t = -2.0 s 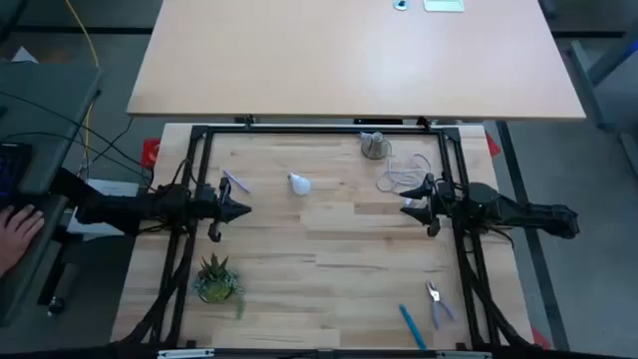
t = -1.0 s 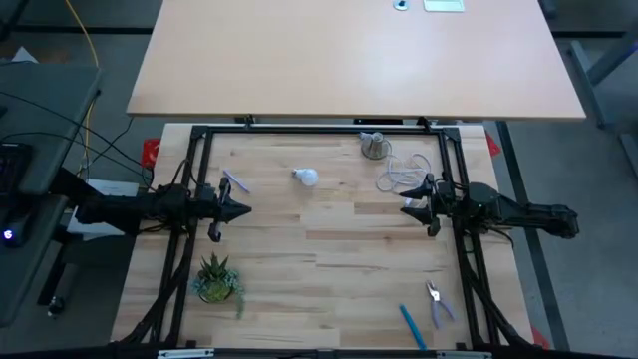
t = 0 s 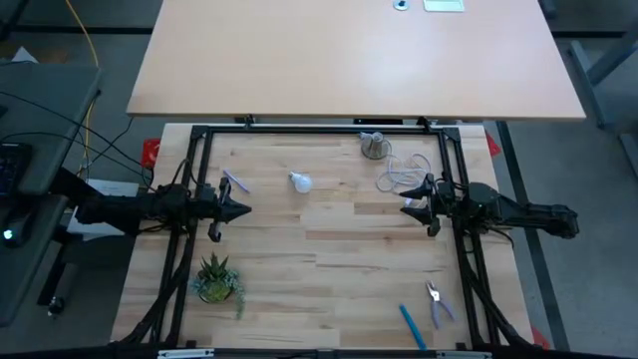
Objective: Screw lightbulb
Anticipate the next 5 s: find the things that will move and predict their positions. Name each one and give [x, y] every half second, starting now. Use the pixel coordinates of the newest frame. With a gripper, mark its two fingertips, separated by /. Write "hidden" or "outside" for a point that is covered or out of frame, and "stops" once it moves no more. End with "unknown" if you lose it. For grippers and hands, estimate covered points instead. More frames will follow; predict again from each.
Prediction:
robot's left gripper: [251, 210]/[251, 210] [251, 210]/[251, 210] [251, 210]/[251, 210] [251, 210]/[251, 210] [251, 210]/[251, 210] [251, 210]/[251, 210] [251, 210]/[251, 210] [251, 210]/[251, 210] [251, 208]/[251, 208] [229, 180]/[229, 180] [220, 155]/[220, 155]

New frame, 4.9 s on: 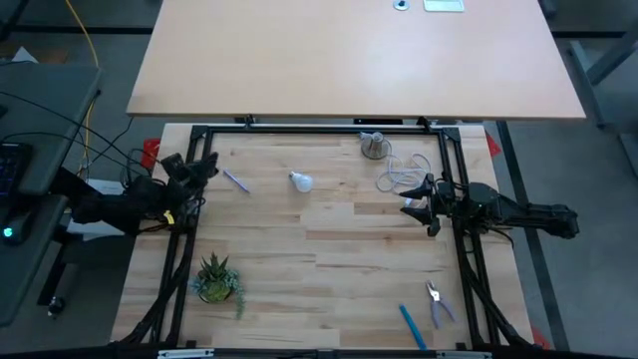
robot's left gripper: [218, 155]/[218, 155] [249, 144]/[249, 148] [256, 108]/[257, 114] [244, 88]/[249, 90] [255, 109]/[261, 113] [252, 128]/[260, 133] stops
robot's right gripper: [400, 208]/[399, 195] [400, 208]/[399, 196] [404, 199]/[402, 189] [421, 137]/[417, 137] [370, 137]/[380, 137] [379, 129]/[379, 129] [379, 133]/[388, 134] [380, 139]/[389, 139] [376, 140]/[382, 141] stops

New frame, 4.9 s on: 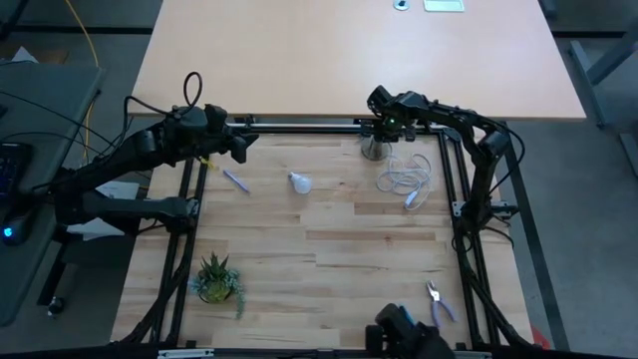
round metal lamp socket: [375, 147] [372, 135] [342, 174] [334, 229] [336, 243] stops
white power cord with switch: [402, 176] [402, 176] [392, 176] [387, 181] stops
robot's left gripper: [249, 129]/[258, 134] [249, 128]/[257, 133] [247, 125]/[256, 130] [247, 126]/[256, 131] [246, 132]/[254, 138] [246, 131]/[255, 138] [282, 161]/[285, 172] [300, 167]/[297, 177] [303, 176]/[298, 185] [304, 183]/[302, 191] [301, 173]/[300, 182]
robot's right gripper: [378, 144]/[380, 144] [379, 134]/[380, 134] [347, 160]/[347, 159] [337, 226]/[337, 225] [337, 237]/[337, 234] [337, 231]/[338, 217] [339, 190]/[342, 176] [349, 177]/[352, 163] [347, 173]/[349, 158] [347, 172]/[349, 158] [357, 140]/[361, 125]

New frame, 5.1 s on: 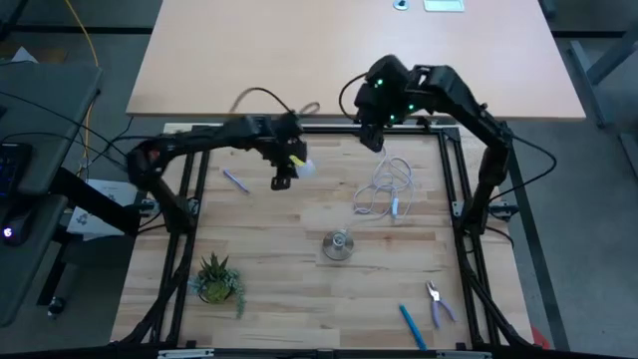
white light bulb: [303, 168] [292, 156] [294, 158] [295, 158] [299, 158] [305, 156] [307, 155] [307, 154] [307, 154] [318, 168] [337, 193]
robot's left gripper: [299, 169]/[297, 177] [291, 154]/[291, 165] [293, 157]/[293, 168] [293, 158]/[293, 169] [301, 157]/[302, 168] [309, 154]/[309, 165] [310, 151]/[310, 163] [308, 150]/[309, 162] [308, 150]/[309, 163] [303, 143]/[305, 161] [277, 157]/[279, 173]
robot's right gripper: [354, 135]/[359, 121] [333, 128]/[337, 115] [330, 133]/[333, 119] [325, 151]/[330, 128] [317, 169]/[319, 144] [308, 171]/[309, 146] [306, 169]/[308, 145] [307, 166]/[308, 145] [306, 166]/[307, 145] [308, 163]/[308, 145] [345, 189]/[342, 173]

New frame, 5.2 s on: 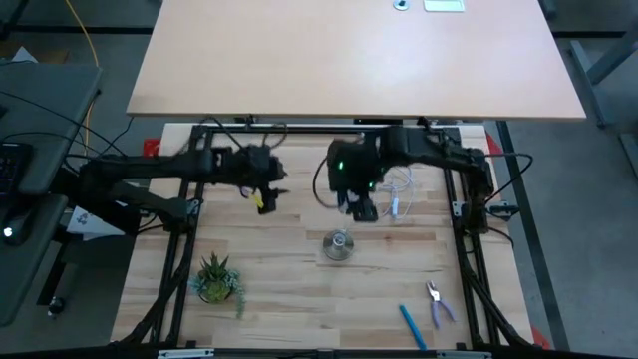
white light bulb: [345, 202] [340, 224] [341, 233] stops
robot's left gripper: [287, 175]/[288, 190] [312, 226]/[311, 234] [324, 238]/[324, 238] [326, 235]/[326, 235] [330, 240]/[330, 240] stops
robot's right gripper: [347, 212]/[344, 196] [348, 243]/[344, 227] [349, 254]/[343, 238] [344, 248]/[342, 232] [342, 243]/[340, 227] [343, 245]/[340, 229] [347, 250]/[340, 235] [345, 252]/[339, 237] [340, 252]/[338, 236] [335, 246]/[340, 232] [334, 244]/[346, 236]

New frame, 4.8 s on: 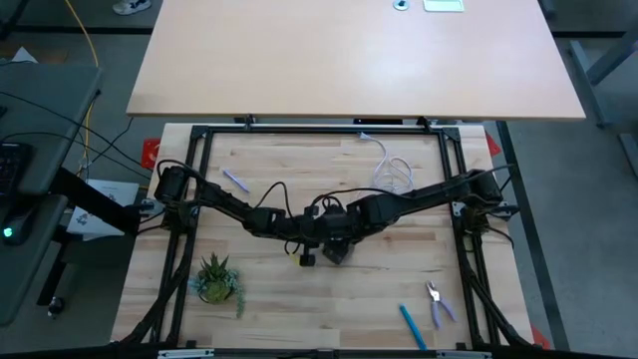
robot's right gripper: [334, 245]/[343, 233] [334, 245]/[348, 241] [334, 245]/[348, 242] [329, 247]/[352, 242] [340, 262]/[355, 245] [356, 258]/[355, 233] [345, 248]/[339, 222] [343, 250]/[336, 225] [344, 246]/[338, 224] [342, 247]/[338, 226] [340, 244]/[340, 229]

